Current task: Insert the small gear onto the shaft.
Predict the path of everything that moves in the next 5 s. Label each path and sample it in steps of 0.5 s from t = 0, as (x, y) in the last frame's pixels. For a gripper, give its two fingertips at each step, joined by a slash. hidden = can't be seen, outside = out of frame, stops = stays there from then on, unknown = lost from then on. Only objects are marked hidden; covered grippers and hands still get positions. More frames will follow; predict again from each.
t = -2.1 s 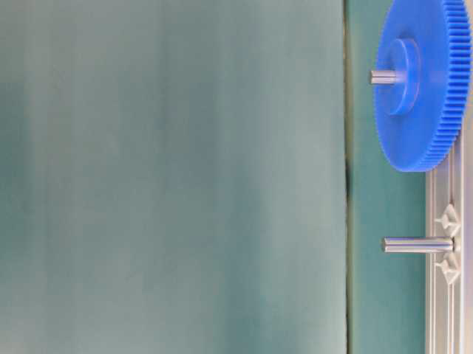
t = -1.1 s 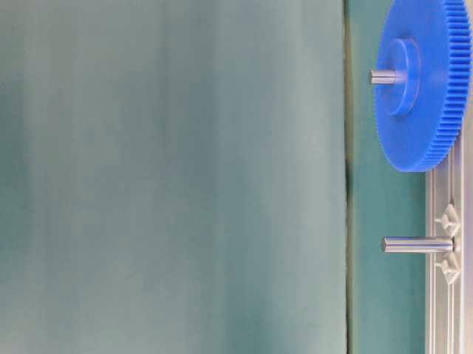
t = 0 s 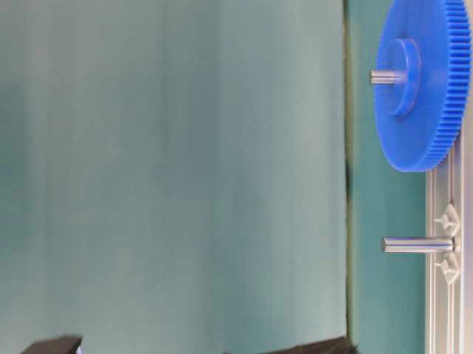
black robot gripper: (357, 351)/(352, 344) (405, 312)/(400, 305) (455, 290)/(449, 282) (472, 277)/(472, 269) (472, 279)/(472, 271) (472, 281)/(472, 271) (472, 295)/(472, 265) (472, 294)/(472, 263) (472, 294)/(472, 263) (472, 300)/(472, 270) (472, 302)/(472, 273)

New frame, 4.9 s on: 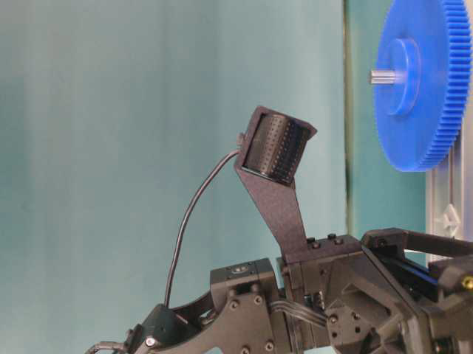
small blue gear: hidden hidden hidden hidden hidden (472, 262) (450, 278) (399, 263) (366, 262) (360, 259) (359, 255)
black robot gripper: (472, 304)/(472, 274) (472, 295)/(472, 269) (472, 295)/(472, 270) (472, 294)/(472, 272) (472, 291)/(472, 271) (472, 285)/(472, 262) (469, 306)/(434, 275) (394, 272)/(366, 251) (361, 269)/(339, 249) (354, 265)/(334, 247) (355, 261)/(335, 245)

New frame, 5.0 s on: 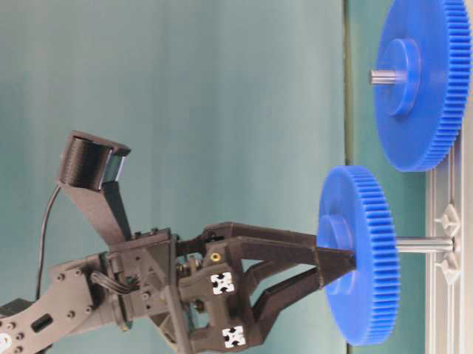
small blue gear: (359, 255) (385, 252) (387, 242) (386, 244) (386, 246) (386, 247) (386, 248) (397, 247) (415, 247) (434, 246) (435, 246)
black robot gripper: (355, 260)/(335, 245) (383, 256)/(360, 242) (384, 244)/(362, 233) (384, 246)/(362, 236) (383, 248)/(361, 238) (383, 250)/(361, 240) (383, 250)/(361, 240) (379, 255)/(355, 243) (372, 263)/(345, 246) (365, 271)/(336, 250) (312, 253)/(290, 236)

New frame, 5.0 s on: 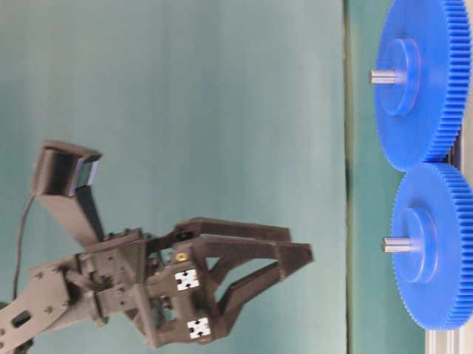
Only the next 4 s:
black robot gripper: (312, 253)/(290, 236) (269, 249)/(253, 234) (264, 247)/(249, 235) stops

